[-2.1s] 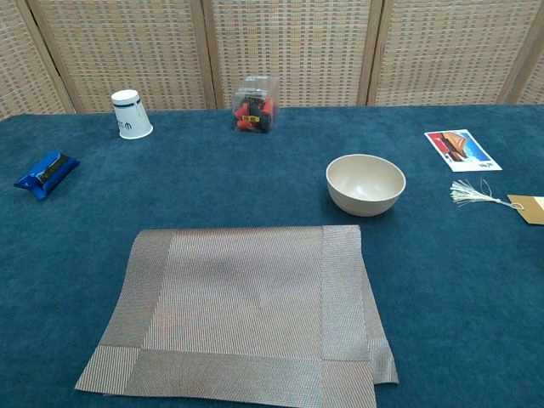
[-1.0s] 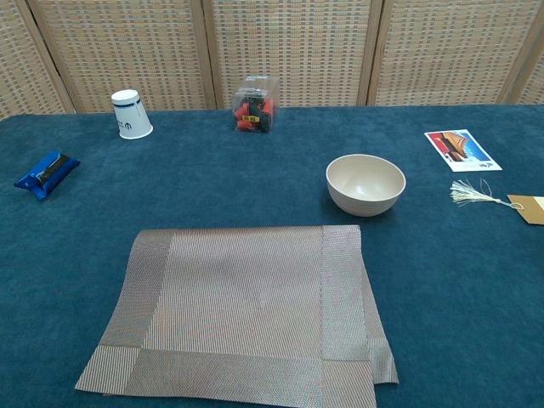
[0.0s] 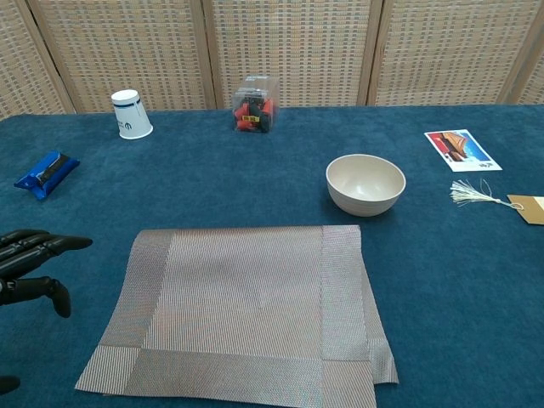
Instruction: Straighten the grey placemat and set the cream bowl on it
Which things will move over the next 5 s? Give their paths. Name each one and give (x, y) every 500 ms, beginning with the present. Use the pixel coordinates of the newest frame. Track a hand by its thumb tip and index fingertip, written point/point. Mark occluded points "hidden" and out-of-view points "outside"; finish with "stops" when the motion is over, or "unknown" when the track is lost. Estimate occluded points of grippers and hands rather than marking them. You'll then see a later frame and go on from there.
grey woven placemat: (244, 309) (244, 309) (250, 307) (253, 305) (254, 304) (255, 304) (251, 304) (245, 293) (245, 261) (249, 260) (250, 264)
left robot hand: (18, 382)/(65, 314) (65, 389)/(103, 331) (96, 385)/(126, 343) (109, 373)/(129, 352) (113, 373)/(124, 361) (115, 370)/(119, 366) (108, 324)/(113, 320) (105, 205)/(108, 200) (133, 123)/(136, 115) (142, 115)/(148, 77) (94, 130)/(103, 61)

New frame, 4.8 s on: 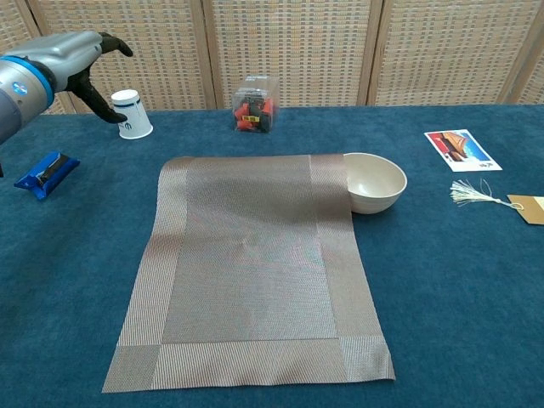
cream bowl: (367, 183) (367, 183) (367, 183) (367, 183) (367, 183) (367, 183) (367, 183) (367, 183) (375, 180) (383, 171) (421, 144)
left robot hand: (125, 118)/(131, 55) (48, 148)/(61, 69) outside outside outside outside outside outside outside outside outside
right robot hand: outside outside outside outside (455, 215)/(424, 150) (414, 212)/(391, 155) (395, 217)/(376, 173) (394, 225)/(381, 188) (389, 215)/(385, 190) (394, 202)/(394, 186) (435, 174)/(436, 159)

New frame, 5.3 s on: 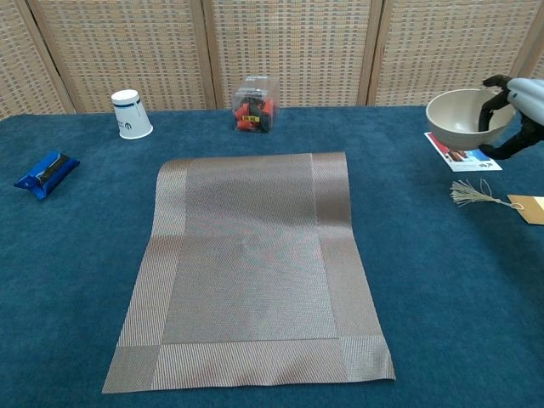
cream bowl: (470, 119) (495, 143) (486, 166) (490, 169) stops
right robot hand: (480, 147)/(483, 130) (506, 163)/(508, 144) (500, 183)/(499, 155) (502, 197)/(482, 126) (455, 228)/(413, 121) (398, 309)/(329, 195) (379, 352)/(308, 242) (405, 372)/(326, 262) (406, 383)/(330, 272) (386, 378)/(317, 266) (365, 362)/(320, 286)

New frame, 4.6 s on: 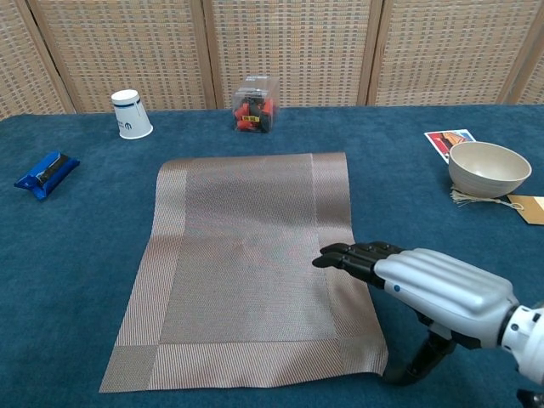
grey woven placemat: (249, 264) (246, 264) (243, 263) (241, 263) (242, 263) (251, 261) (313, 249) (390, 238) (418, 232) (421, 228) (421, 228)
right robot hand: (382, 377)/(314, 263) (361, 358)/(322, 291) (342, 341)/(328, 315) (335, 332)/(331, 321) (339, 332)/(336, 325) (360, 307)/(359, 300) (446, 228)/(447, 222) outside outside outside outside

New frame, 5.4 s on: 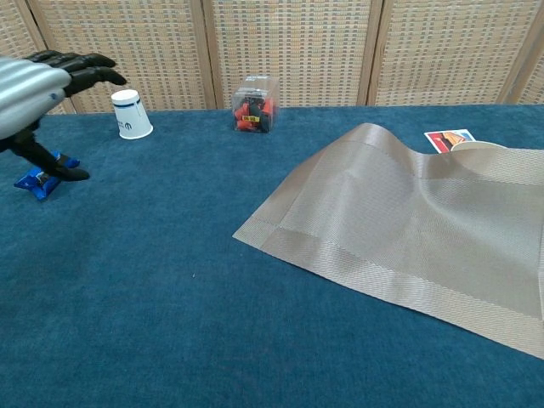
grey woven placemat: (421, 228) (421, 228) (421, 228) (421, 228) (423, 228) (423, 229) (409, 236) (387, 241) (324, 263) (299, 281) (284, 290)
left robot hand: (88, 176)/(125, 82) (171, 206)/(214, 130) (205, 225)/(251, 155) (233, 240)/(280, 171) (250, 235)/(293, 178) (269, 216)/(289, 190) (252, 197)/(257, 193) (220, 197)/(227, 192) (160, 257)/(167, 253) (123, 315)/(129, 313) (62, 327)/(108, 257)

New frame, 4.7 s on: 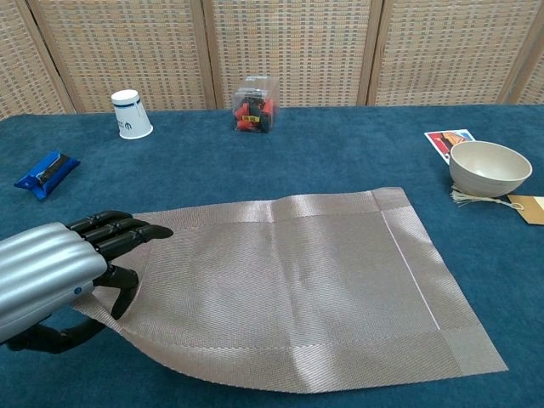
grey woven placemat: (288, 285) (281, 293) stops
cream bowl: (490, 169) (490, 169) (490, 169) (490, 169) (490, 169) (490, 169) (490, 169) (490, 169) (496, 156) (486, 156) (443, 190)
left robot hand: (109, 320)/(116, 317) (31, 331)/(104, 217) (0, 242)/(16, 155) outside outside outside (0, 225)/(4, 137) (0, 228)/(8, 141) (0, 229)/(8, 142) (0, 227)/(7, 139) (0, 229)/(3, 142)
right robot hand: outside outside outside outside (530, 177)/(515, 131) (518, 193)/(505, 155) (517, 197)/(513, 172) (499, 198)/(496, 174) (500, 189)/(505, 169) (498, 189)/(495, 166) (473, 220)/(471, 200)

